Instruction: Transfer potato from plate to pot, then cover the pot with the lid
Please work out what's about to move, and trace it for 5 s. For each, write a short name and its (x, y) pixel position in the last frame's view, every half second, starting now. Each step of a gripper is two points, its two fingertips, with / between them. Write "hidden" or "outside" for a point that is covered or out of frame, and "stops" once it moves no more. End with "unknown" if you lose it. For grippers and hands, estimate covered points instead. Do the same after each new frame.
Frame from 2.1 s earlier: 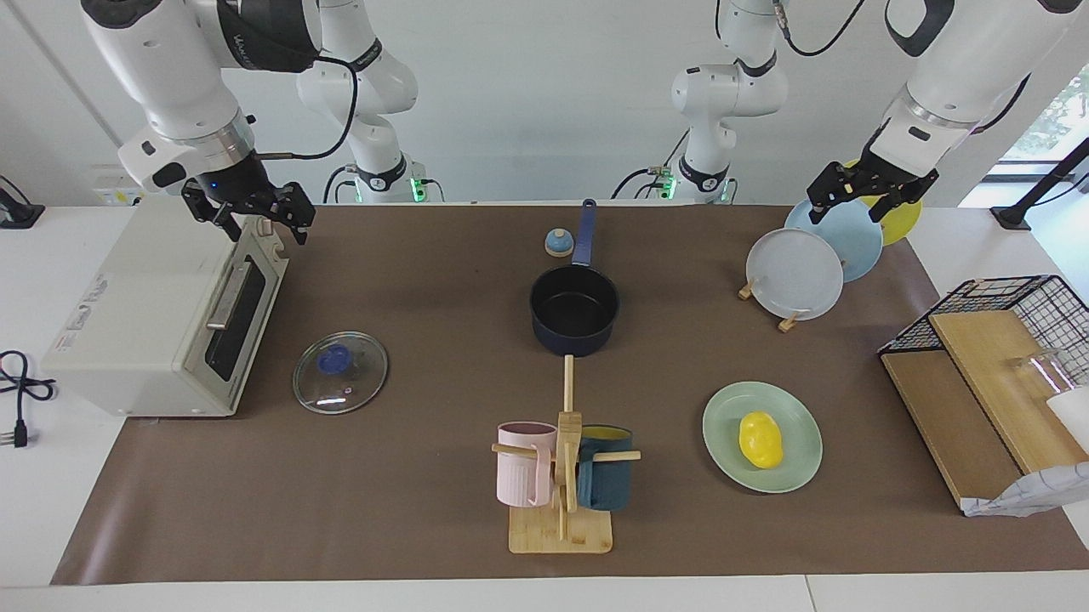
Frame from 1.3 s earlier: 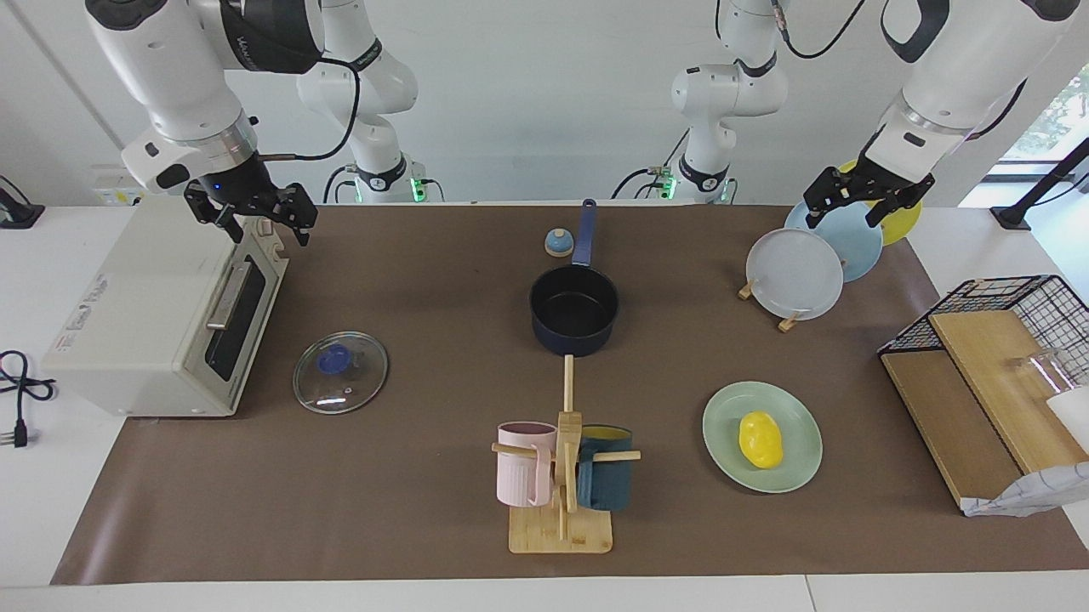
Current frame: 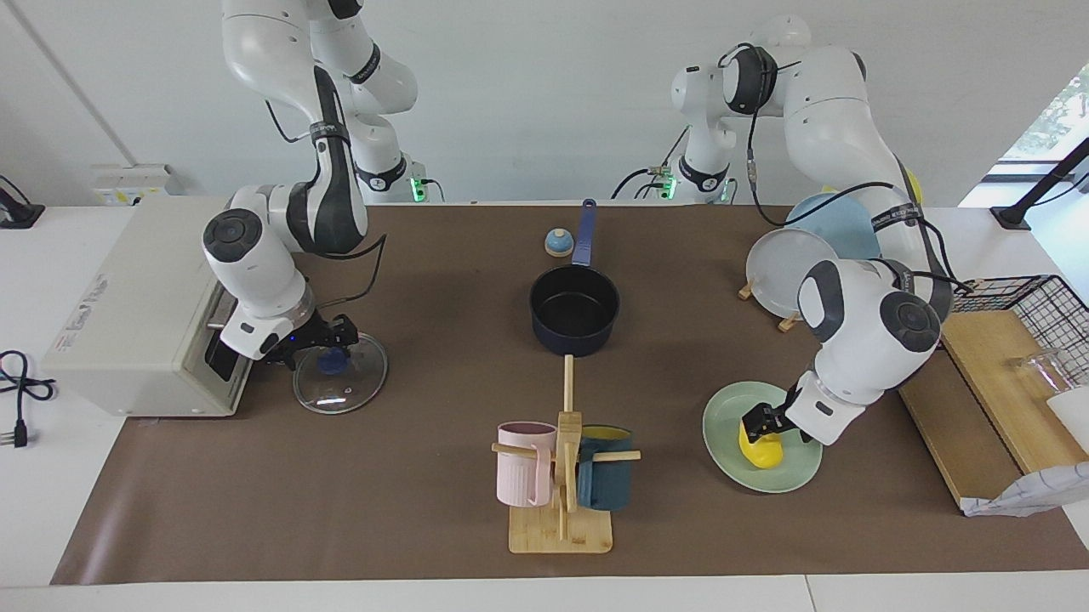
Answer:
yellow potato: (761, 440) (762, 444) (762, 446) (748, 402) (717, 302) (607, 282) (576, 297) (577, 311) (576, 308) (585, 308) (585, 308)
glass lid with blue knob: (340, 372) (340, 372) (340, 372) (340, 372) (340, 372) (343, 365) (367, 346) (428, 329) (444, 321) (455, 319) (517, 301)
robot's left gripper: (754, 437)/(803, 435) (741, 441)/(790, 439) (744, 445)/(779, 442) (753, 440)/(783, 436) (718, 308)/(749, 302) (574, 283)/(603, 280) (559, 308)/(587, 306) (560, 313)/(587, 311) (555, 308)/(588, 307) (587, 292)/(634, 291) (727, 245)/(781, 246)
robot's right gripper: (297, 366)/(347, 354) (302, 366)/(351, 355) (314, 367)/(363, 356) (315, 368)/(360, 356) (320, 368)/(354, 359) (327, 356)/(361, 345) (372, 332)/(408, 323) (409, 320)/(444, 313) (425, 312)/(461, 306) (429, 310)/(465, 305) (486, 288)/(521, 287)

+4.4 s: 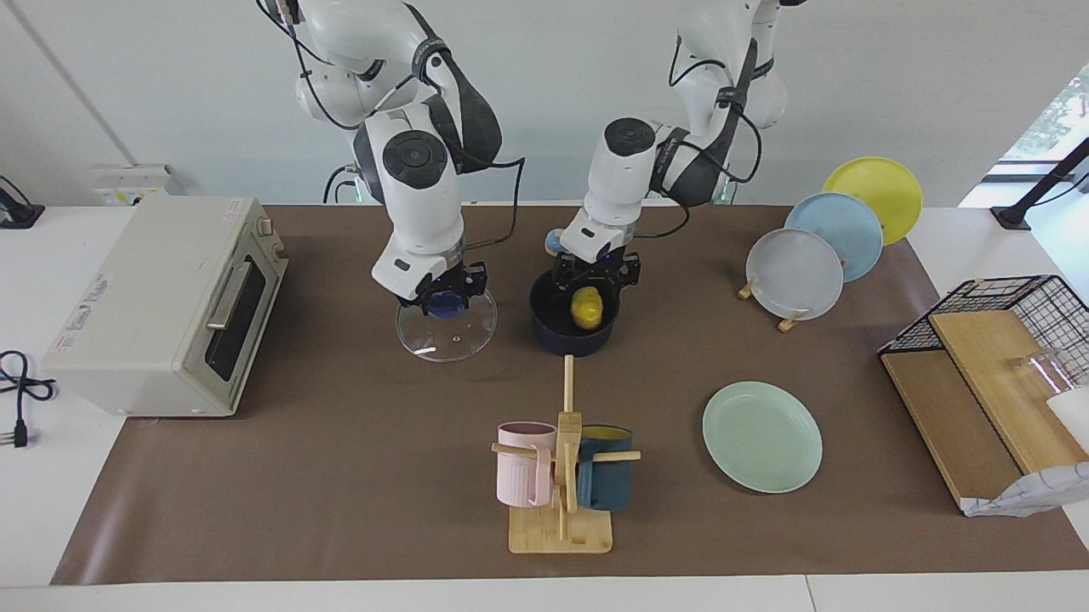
glass lid with blue knob: (446, 321) (508, 304) (560, 292) (577, 294) stops
robot's left gripper: (574, 295)/(620, 294) (708, 254)/(761, 254) (794, 221)/(852, 221) (803, 203)/(862, 201) (815, 217)/(873, 216) (807, 228)/(864, 226) stops
robot's right gripper: (428, 311)/(464, 305) (472, 293)/(507, 291) (552, 278)/(585, 277) (561, 284)/(594, 283) stops

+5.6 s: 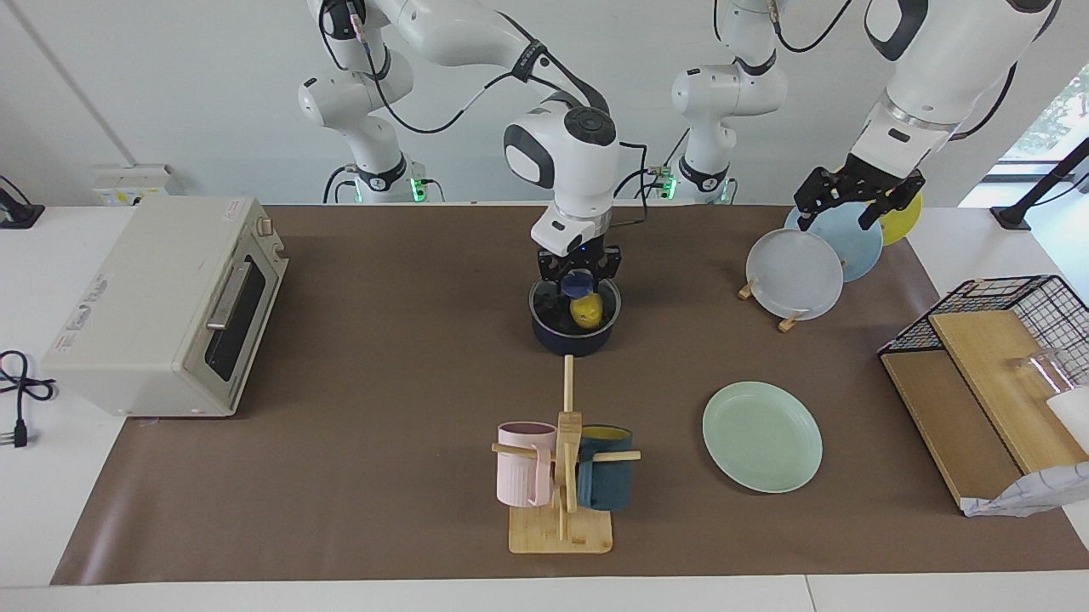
robot's right gripper: (559, 292)/(592, 291) (559, 292)/(591, 292) (548, 292)/(582, 293) (552, 288)/(585, 289) (560, 286)/(593, 285) (559, 288)/(592, 287) (560, 289)/(592, 288) (560, 290)/(593, 289) (553, 289)/(599, 288) (526, 282)/(576, 283) (407, 258)/(465, 261)

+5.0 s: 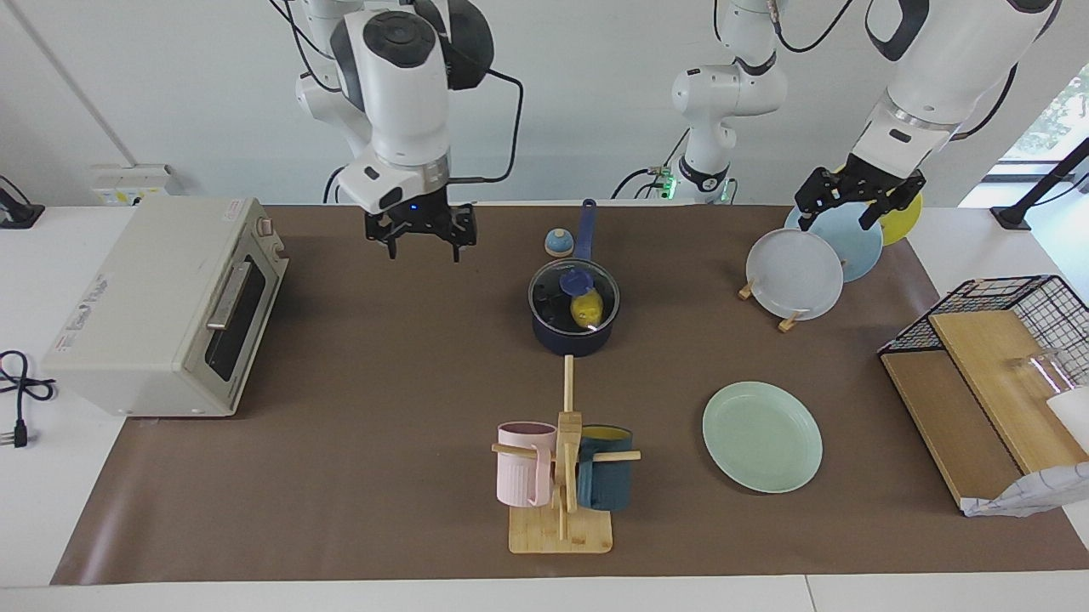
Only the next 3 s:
robot's right gripper: (398, 255)/(456, 259) (309, 217)/(371, 222) (280, 221)/(341, 225) (278, 223)/(339, 227) (259, 224)/(318, 229) (243, 226)/(303, 230) (244, 229)/(304, 232)

